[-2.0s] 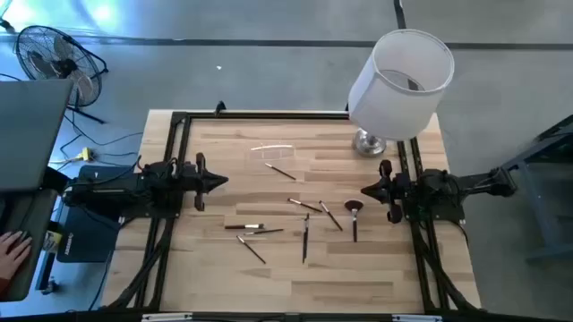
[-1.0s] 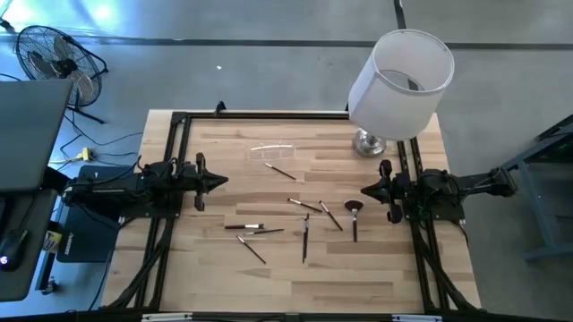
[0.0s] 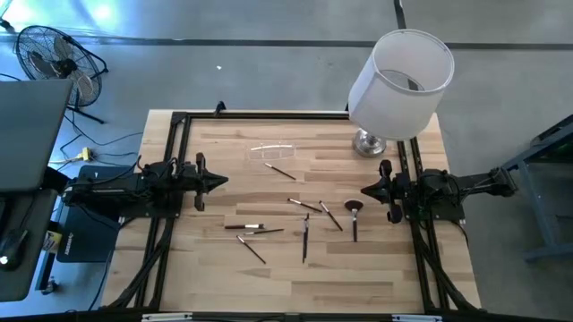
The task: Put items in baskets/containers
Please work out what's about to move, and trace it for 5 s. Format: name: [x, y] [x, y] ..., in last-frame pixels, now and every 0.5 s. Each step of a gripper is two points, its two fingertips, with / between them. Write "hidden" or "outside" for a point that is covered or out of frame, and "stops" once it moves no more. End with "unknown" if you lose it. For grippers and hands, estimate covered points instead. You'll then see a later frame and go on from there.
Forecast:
robot's left gripper: [229, 181]/[229, 181] [229, 181]/[229, 181] [229, 181]/[229, 181] [228, 180]/[228, 180] [233, 165]/[233, 165] [251, 182]/[251, 182] [251, 201]/[251, 201] [249, 209]/[249, 211] [253, 211]/[253, 217] [256, 217]/[256, 224] [257, 223]/[256, 230]

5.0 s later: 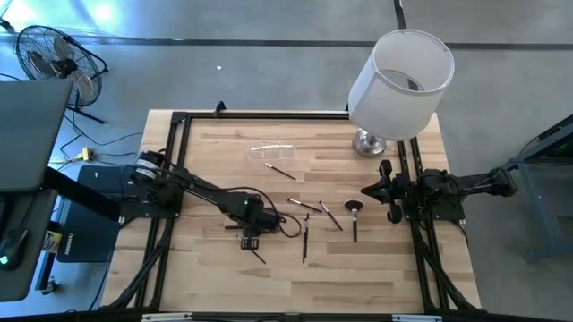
thick makeup brush: [244, 226] [244, 226] [246, 225] [248, 223] hidden hidden hidden hidden [252, 132] [258, 137] [258, 142]
robot's left gripper: [257, 223]/[256, 230] [258, 222]/[258, 228] [261, 221]/[261, 224] [269, 218]/[269, 220] [299, 202]/[299, 205] [314, 181]/[315, 182] [300, 155]/[301, 156] [261, 123]/[261, 124] [251, 124]/[252, 124] [253, 128]/[254, 130] [257, 115]/[259, 117]

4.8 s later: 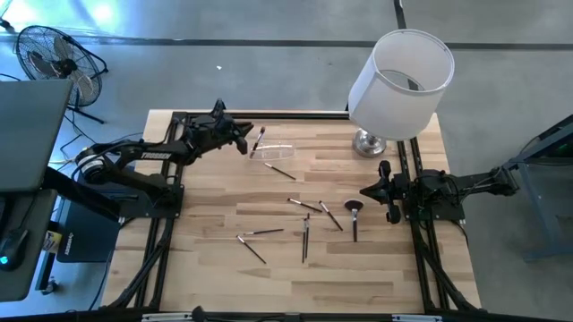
robot's left gripper: [253, 122]/[255, 124] [268, 116]/[269, 119] [282, 140]/[283, 144] [281, 168]/[283, 172] [283, 195]/[285, 198] [277, 194]/[278, 195] [281, 191]/[281, 191] [287, 198]/[287, 198] [293, 201]/[293, 201] [293, 195]/[293, 195] [292, 187]/[292, 187]
robot's right gripper: [361, 192]/[360, 192] [361, 192]/[360, 192] [361, 192]/[360, 192] [361, 192]/[360, 192] [360, 190]/[360, 190] [358, 183]/[358, 183] [346, 193]/[346, 193] [335, 207]/[335, 207] stops

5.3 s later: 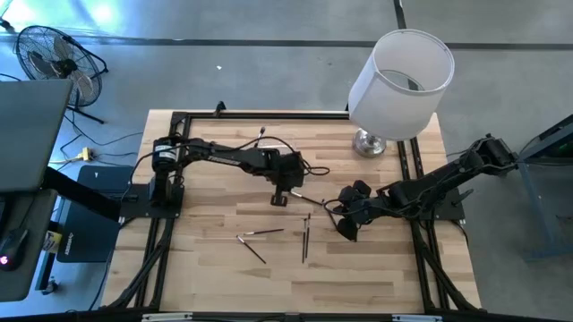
robot's left gripper: [293, 187]/[293, 187] [291, 191]/[291, 191] [290, 195]/[290, 195] [288, 187]/[288, 187] [286, 195]/[286, 195] [294, 208]/[294, 208] [301, 204]/[304, 207] [290, 204]/[294, 209] [286, 209]/[289, 214] [287, 212]/[287, 213] [288, 202]/[288, 202]
robot's right gripper: [334, 211]/[334, 211] [334, 210]/[334, 210] [334, 210]/[334, 210] [333, 208]/[333, 208] [340, 205]/[340, 205] [331, 208]/[331, 208] [333, 214]/[333, 214] [334, 217]/[334, 217] [333, 215]/[333, 215] [327, 200]/[327, 199] [326, 198]/[326, 192]

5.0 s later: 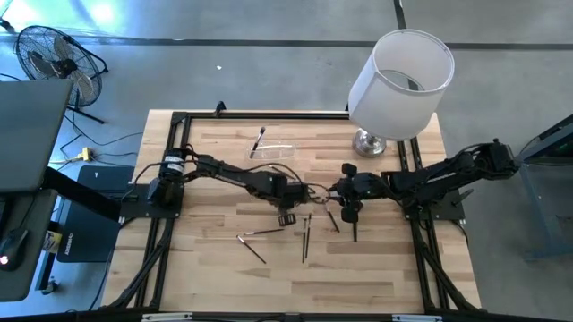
robot's right gripper: [326, 198]/[326, 192] [315, 199]/[314, 193] [310, 200]/[309, 194] [309, 202]/[308, 195] stops

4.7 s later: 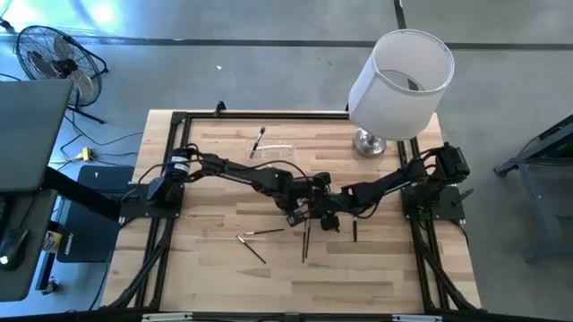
thin makeup brush: [310, 205] [311, 205] [312, 206] [314, 207] [313, 202] [312, 195] [310, 189] [299, 176] [286, 153] [282, 134] [283, 132]
robot's left gripper: [290, 211]/[290, 211] [291, 211]/[291, 211] [292, 215]/[292, 215] [293, 216]/[293, 216] [293, 214]/[295, 217] [281, 187]/[282, 193] [256, 172]/[259, 177] [247, 170]/[250, 174] [242, 167]/[245, 172] stops
robot's right gripper: [310, 204]/[309, 197] [310, 205]/[309, 198] [313, 206]/[311, 200] [313, 204]/[313, 203] [314, 204]/[314, 203] [319, 195]/[319, 194] [320, 193]/[320, 192] [307, 180]/[307, 179] [282, 159]/[282, 158] [280, 140]/[280, 139] [283, 138]/[284, 137]

